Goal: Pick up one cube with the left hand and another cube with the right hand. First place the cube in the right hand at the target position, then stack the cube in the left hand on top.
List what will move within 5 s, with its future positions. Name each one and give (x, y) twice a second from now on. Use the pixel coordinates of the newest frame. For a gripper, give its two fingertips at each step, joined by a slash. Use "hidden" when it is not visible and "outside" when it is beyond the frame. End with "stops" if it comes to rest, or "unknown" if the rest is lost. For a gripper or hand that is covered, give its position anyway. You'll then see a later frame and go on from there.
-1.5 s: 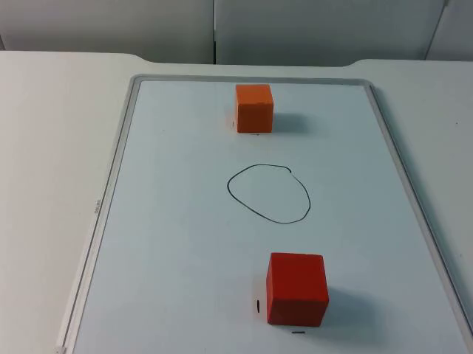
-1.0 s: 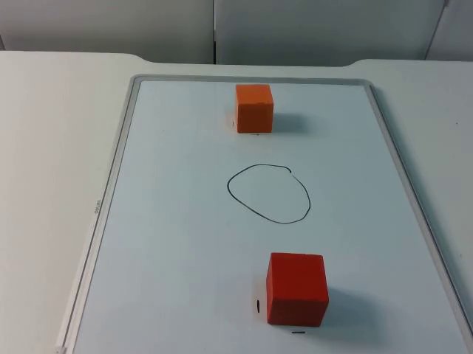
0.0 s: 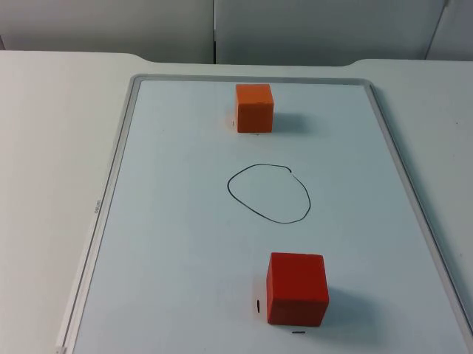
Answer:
orange cube: (254, 108) (254, 108) (254, 108) (254, 108) (254, 108) (254, 108) (254, 108) (248, 107) (242, 33) hidden hidden
robot's left gripper: outside outside (226, 35)/(290, 32) (230, 62)/(290, 59) (231, 91)/(289, 91) (224, 92)/(280, 98) (228, 100)/(283, 109) (238, 102)/(268, 108) (225, 28)/(259, 35) outside outside

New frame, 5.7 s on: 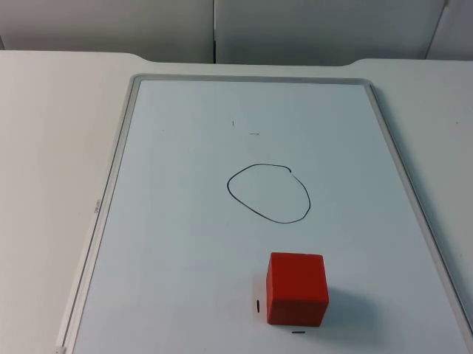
red cube: (297, 289) (297, 289) (297, 289) (297, 289) (297, 289) (297, 289) (297, 289) (297, 289) (297, 289) (296, 285) (295, 271)
robot's right gripper: outside outside outside outside outside outside (289, 199)/(312, 136) (294, 274)/(313, 211) (299, 308)/(315, 248) (295, 311)/(310, 257) (300, 313)/(310, 276)

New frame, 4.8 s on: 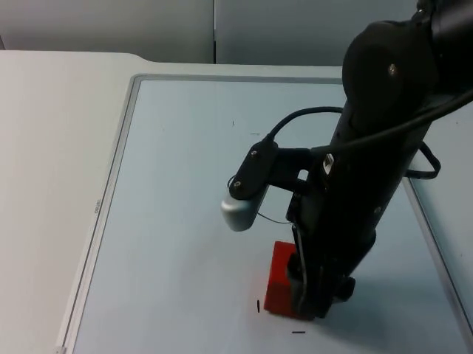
red cube: (295, 282) (295, 254) (358, 103) (387, 72) (372, 85) (328, 129) (286, 177) (277, 184) stops
robot's right gripper: (300, 313)/(310, 275) (301, 287)/(313, 250) (366, 141)/(387, 101) (415, 93)/(448, 61) (373, 118)/(410, 99) (314, 144)/(348, 129) (277, 197)/(306, 178) (268, 203)/(297, 186) (263, 202)/(292, 185) (263, 201)/(293, 185) (267, 202)/(296, 185)

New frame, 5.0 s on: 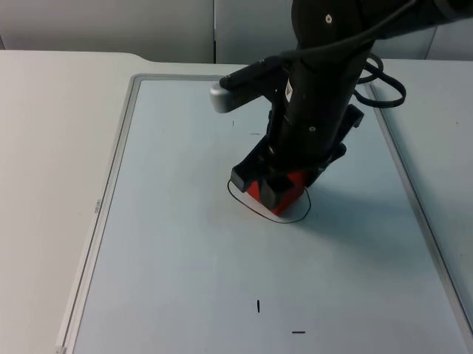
orange cube: hidden hidden hidden hidden hidden hidden hidden hidden (145, 39) (259, 79) (271, 110)
robot's left gripper: outside outside outside outside outside outside outside outside (164, 23)/(209, 40) (269, 88)/(308, 104) (285, 128)/(321, 142)
robot's right gripper: (267, 202)/(296, 185) (267, 202)/(297, 184) (262, 204)/(300, 181) (262, 146)/(303, 123) outside outside stops

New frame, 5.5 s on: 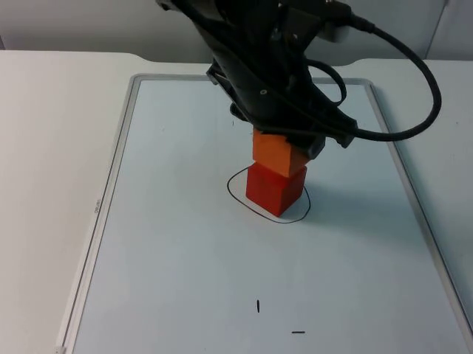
orange cube: (282, 140) (282, 152) stops
robot's left gripper: (284, 138)/(318, 155) (282, 153)/(314, 170) (283, 152)/(315, 169) (284, 151)/(316, 168) (285, 108)/(335, 132) outside/(303, 3) (96, 75)/(162, 121) outside stops

